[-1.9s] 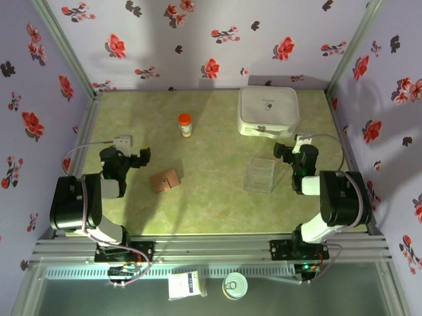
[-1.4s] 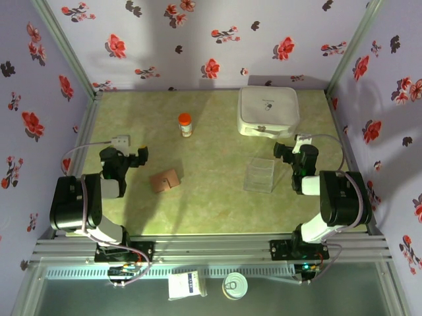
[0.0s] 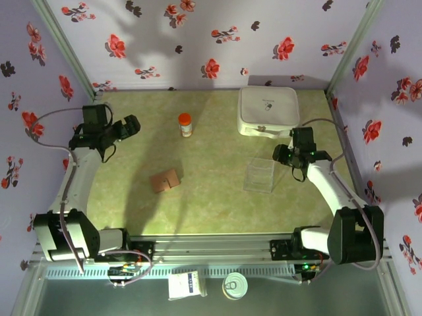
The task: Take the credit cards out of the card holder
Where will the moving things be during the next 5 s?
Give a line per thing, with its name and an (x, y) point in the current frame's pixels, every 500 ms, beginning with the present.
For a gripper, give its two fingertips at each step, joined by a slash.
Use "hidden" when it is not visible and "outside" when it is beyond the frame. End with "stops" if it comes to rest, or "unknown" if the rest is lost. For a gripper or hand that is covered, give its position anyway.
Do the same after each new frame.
clear acrylic card stand: (260, 175) (260, 175) (260, 174) (242, 162) (223, 148) (215, 142) stops
brown leather card holder: (165, 181) (165, 181) (165, 181) (165, 181) (165, 181) (165, 181) (165, 181) (165, 181) (165, 182) (166, 183) (173, 188)
robot's left gripper: (111, 133)/(132, 122) (111, 145)/(132, 136) (112, 146)/(133, 136) (113, 146)/(134, 136) (114, 148)/(135, 138) (114, 149)/(135, 139) (114, 149)/(135, 139) (132, 150)/(152, 142) (154, 161)/(174, 155) (158, 175)/(178, 170) (162, 186)/(185, 186)
robot's right gripper: (277, 153)/(287, 156) (272, 164)/(278, 166) (271, 163)/(274, 164) (264, 156)/(265, 156) (227, 133)/(228, 133) (226, 133)/(227, 133) (225, 132)/(228, 132) (226, 130)/(232, 130) (231, 136)/(241, 137) (232, 140)/(242, 140) (232, 139)/(243, 140)

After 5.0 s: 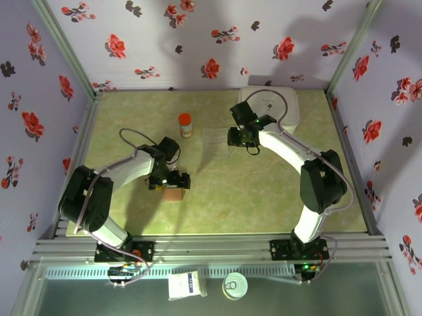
brown leather card holder: (173, 188) (174, 188) (176, 188) (201, 183) (205, 185) (208, 186) stops
robot's left gripper: (162, 186)/(185, 186) (163, 184)/(186, 185) (168, 183)/(186, 184) (193, 179)/(211, 179) (200, 184)/(217, 182) (192, 176)/(198, 175) (180, 176)/(180, 176) (180, 174)/(180, 174) (190, 177)/(190, 177) (205, 183)/(205, 183) (205, 183)/(205, 183)
robot's right gripper: (232, 139)/(243, 140) (233, 141)/(244, 142) (233, 142)/(245, 143) (235, 144)/(247, 144) (234, 146)/(245, 147) (220, 168)/(230, 169) (207, 185)/(215, 185) (207, 185)/(214, 185) (210, 185)/(213, 185) (213, 184)/(213, 184) (223, 181)/(227, 181)

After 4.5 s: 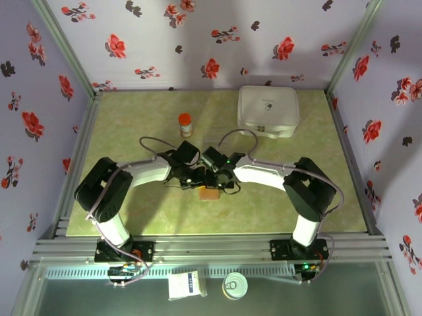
robot's left gripper: (205, 183)/(205, 183) (205, 183)/(205, 183) (205, 183)/(205, 183) (199, 176)/(202, 175) (178, 165)/(183, 163) (178, 167)/(182, 165) (186, 173)/(188, 172) (194, 180)/(195, 180) (192, 183)/(192, 183) (186, 184)/(186, 184) (186, 184)/(186, 184)
robot's right gripper: (213, 184)/(213, 184) (223, 181)/(227, 181) (220, 184)/(224, 185) (221, 185)/(223, 185) (219, 177)/(220, 177) (210, 174)/(212, 174) (211, 174)/(212, 174) (231, 181)/(233, 181) (230, 185)/(231, 185) (227, 183)/(228, 183) (229, 182)/(230, 182)

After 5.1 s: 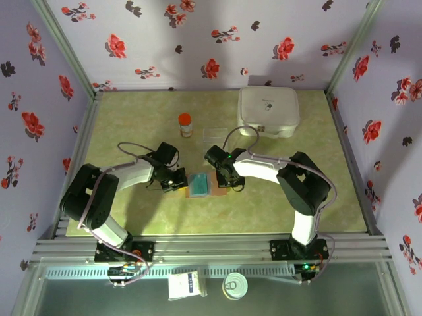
robot's left gripper: (186, 184)/(186, 184) (184, 185)/(184, 185) (186, 178)/(186, 178) (191, 181)/(191, 181) (190, 184)/(190, 184) (187, 180)/(187, 180) (193, 177)/(193, 177) (194, 181)/(194, 181) (194, 181)/(194, 181) (193, 180)/(193, 180) (196, 177)/(196, 177)
robot's right gripper: (228, 182)/(230, 182) (232, 185)/(238, 185) (219, 172)/(227, 171) (212, 184)/(225, 182) (221, 187)/(234, 186) (219, 186)/(230, 186) (210, 175)/(219, 175) (203, 180)/(208, 181) (204, 181)/(208, 182) (206, 179)/(210, 180) (203, 178)/(208, 179)

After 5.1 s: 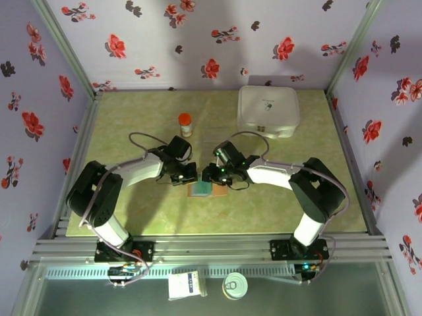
teal credit card: (204, 184) (205, 184) (206, 184) (206, 184) (205, 184) (204, 184) (214, 181) (216, 161) (218, 140) (217, 147) (216, 151)
robot's left gripper: (196, 179)/(196, 179) (195, 181)/(195, 181) (197, 176)/(197, 176) (200, 179)/(200, 179) (197, 180)/(197, 180) (197, 180)/(197, 180) (197, 179)/(197, 179) (189, 174)/(191, 174) (179, 180)/(181, 179) (177, 182)/(178, 182) (176, 182)/(178, 182)
robot's right gripper: (202, 177)/(208, 179) (204, 180)/(209, 181) (208, 176)/(214, 178) (210, 180)/(213, 181) (209, 181)/(211, 182) (209, 181)/(209, 181) (218, 177)/(218, 177) (222, 155)/(222, 155) (218, 137)/(218, 137) (215, 142)/(215, 142) (214, 150)/(214, 149)

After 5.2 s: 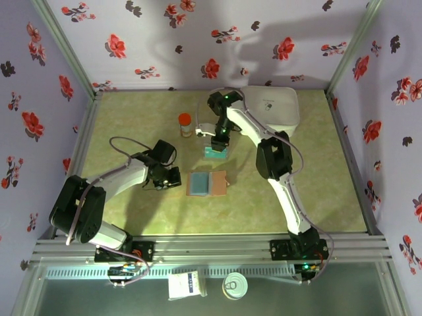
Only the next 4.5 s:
robot's left gripper: (176, 182)/(178, 182) (179, 180)/(180, 179) (187, 179)/(188, 178) (190, 181)/(190, 181) (190, 182)/(190, 182) (190, 182)/(190, 182) (190, 182)/(190, 182) (189, 182)/(189, 182) (189, 178)/(192, 177) (198, 178)/(203, 176)
robot's right gripper: (215, 151)/(215, 148) (218, 138)/(219, 135) (209, 152)/(213, 151) (201, 172)/(206, 173) (198, 178)/(204, 179) (197, 179)/(201, 180) (201, 181)/(204, 182) (203, 182)/(207, 183) stops

